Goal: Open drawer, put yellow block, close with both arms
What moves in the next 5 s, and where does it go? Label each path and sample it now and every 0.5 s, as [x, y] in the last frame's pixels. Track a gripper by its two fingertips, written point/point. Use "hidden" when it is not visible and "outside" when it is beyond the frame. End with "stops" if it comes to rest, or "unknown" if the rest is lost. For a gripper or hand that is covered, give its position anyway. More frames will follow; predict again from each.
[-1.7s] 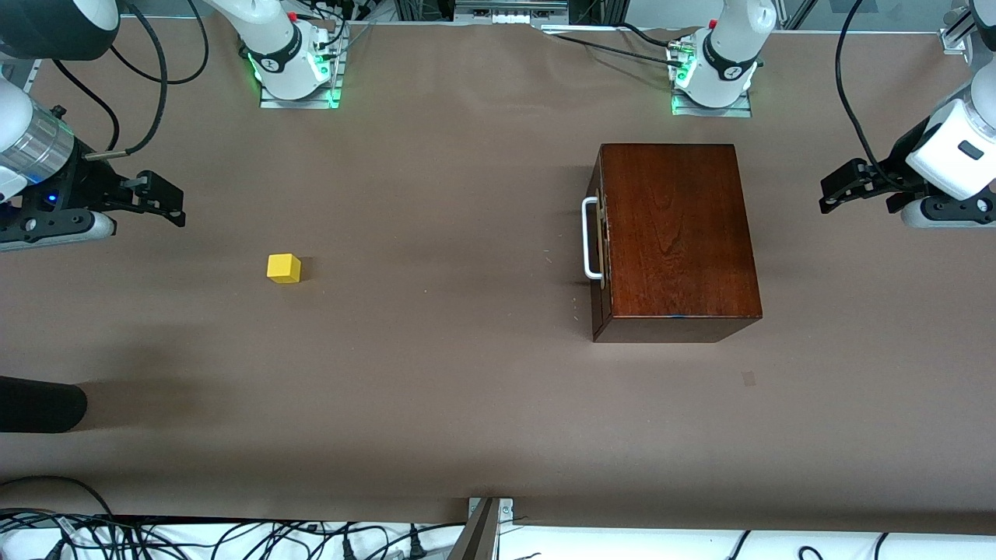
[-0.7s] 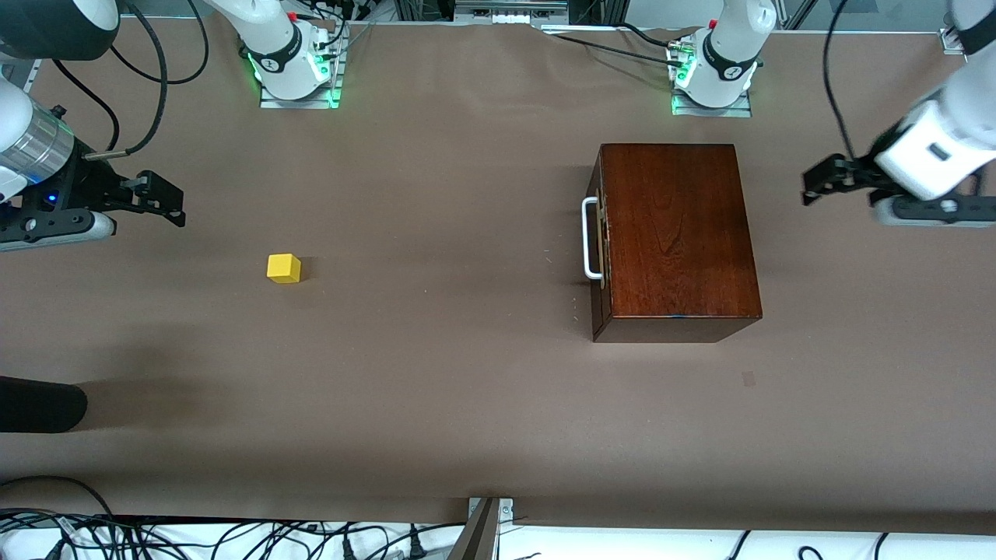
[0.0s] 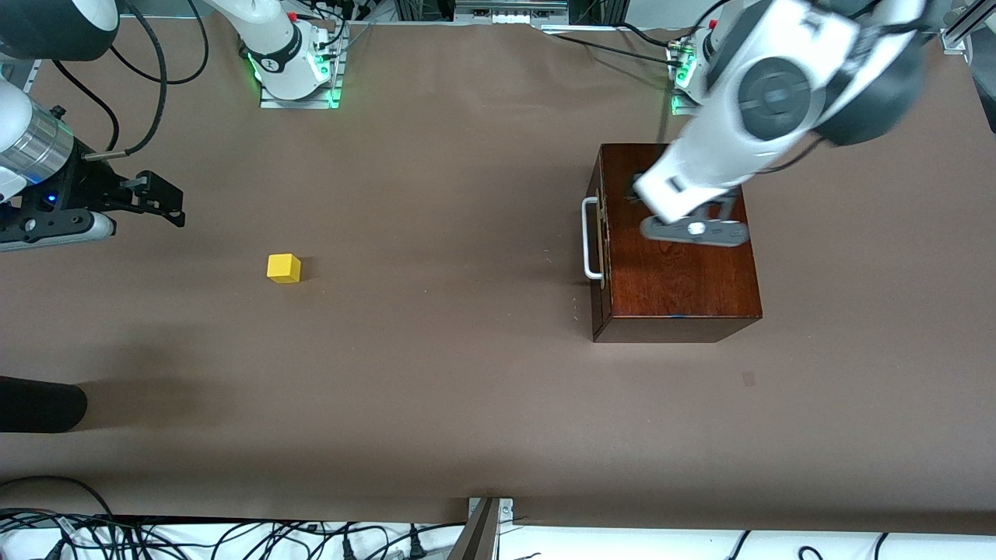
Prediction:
wooden drawer with white handle: [599, 238] [599, 238] [599, 238] [599, 238] [595, 238] [588, 238] [580, 238] stops
robot's left gripper: [635, 198]/[690, 203] [543, 215]/[591, 215] [541, 224]/[586, 223] [543, 232]/[586, 230] [541, 239]/[583, 235] [520, 240]/[562, 237] [506, 238]/[548, 236] [502, 238]/[544, 235] [502, 232]/[546, 230] [539, 233]/[590, 232] [678, 228]/[743, 223]
robot's right gripper: [116, 229]/[179, 222] [116, 229]/[179, 222] [115, 229]/[178, 222] [115, 229]/[178, 222] [115, 229]/[178, 222] [115, 229]/[178, 222] [114, 229]/[177, 223] [109, 233]/[171, 228] [108, 234]/[170, 229] [131, 251]/[190, 246] [195, 284]/[245, 279]

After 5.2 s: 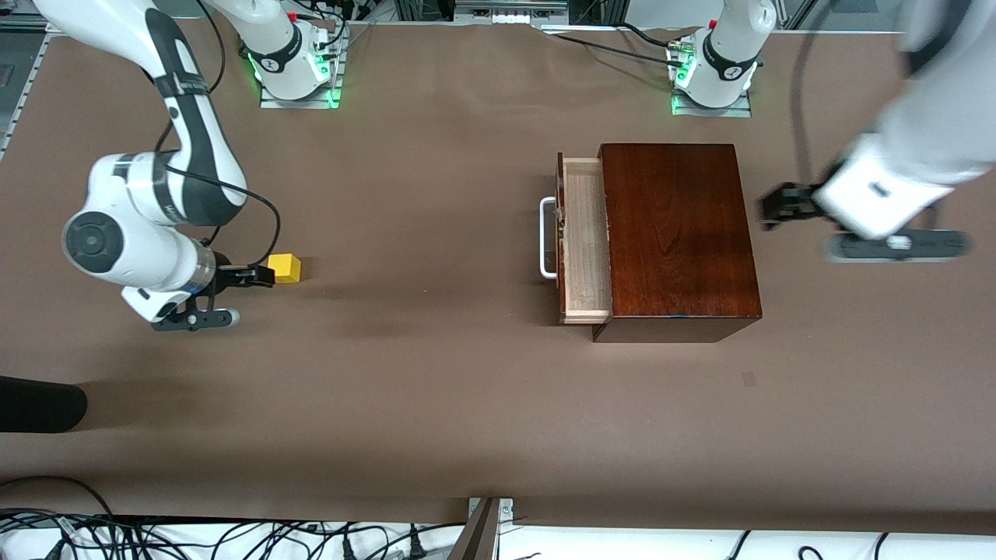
yellow block: [283, 268] [283, 268] [283, 269] [291, 275] [357, 269] [474, 236] [537, 212] [582, 197] [582, 207] stops
robot's left gripper: [764, 222]/[831, 221] [852, 211]/[917, 212] [829, 192]/[893, 194] [829, 193]/[893, 194] [810, 192]/[873, 191] stops
robot's right gripper: [221, 286]/[267, 283] [254, 271]/[294, 272] [263, 266]/[297, 267] [272, 273]/[296, 273] [329, 275]/[358, 266] [483, 230]/[504, 210] [566, 202]/[576, 178] [581, 212]/[582, 189] [582, 220]/[582, 198] [579, 227]/[578, 205] [578, 229]/[577, 204]

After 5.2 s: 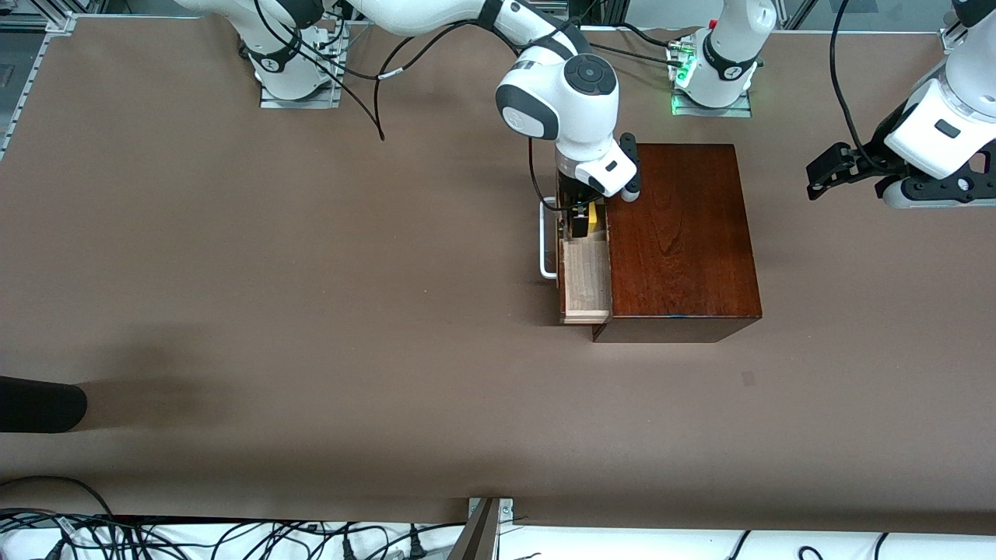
yellow block: [582, 215] [582, 215] [582, 215] [582, 215] [582, 215] [582, 215] [583, 215] [604, 215] hidden hidden hidden
wooden drawer with white handle: [579, 238] [579, 238] [579, 238] [579, 238] [579, 238] [579, 238] [579, 238] [593, 238] stops
robot's left gripper: [812, 192]/[875, 191] [811, 192]/[875, 191] [803, 191]/[867, 191] [684, 165]/[740, 187] [579, 174]/[606, 221] [525, 195]/[523, 242] [535, 215]/[530, 258] [570, 217]/[563, 260] [587, 218]/[581, 262] [581, 216]/[578, 260] [578, 206]/[596, 255]
robot's right gripper: [577, 236]/[576, 199] [575, 238]/[582, 196] [404, 326]/[445, 276] [170, 308]/[228, 273] [94, 213]/[154, 198] [109, 203]/[169, 192] stops

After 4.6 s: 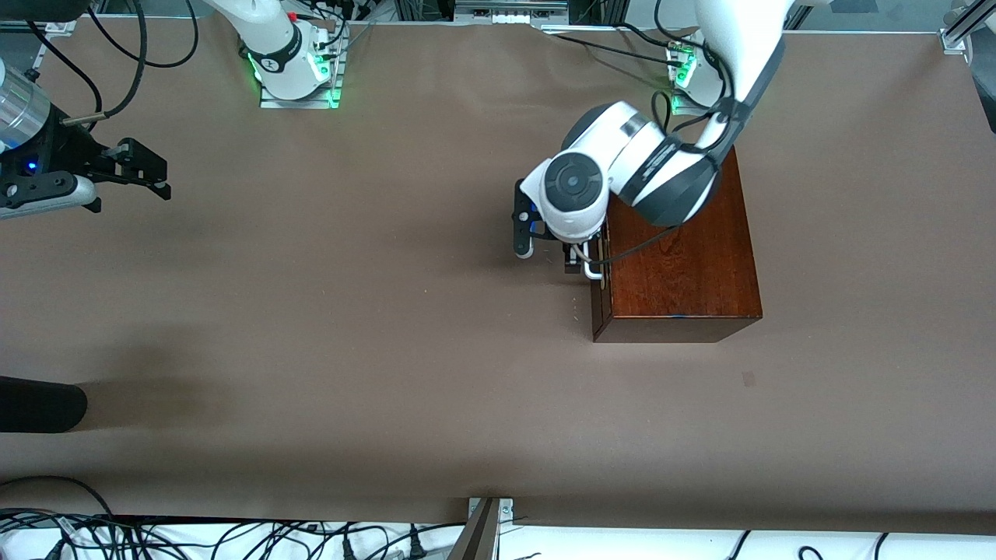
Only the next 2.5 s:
robot's left gripper: [574, 213]/[574, 259] [600, 207]/[623, 255] [737, 208]/[788, 241] [819, 218]/[885, 217] [818, 204]/[878, 200] [816, 205]/[877, 202]

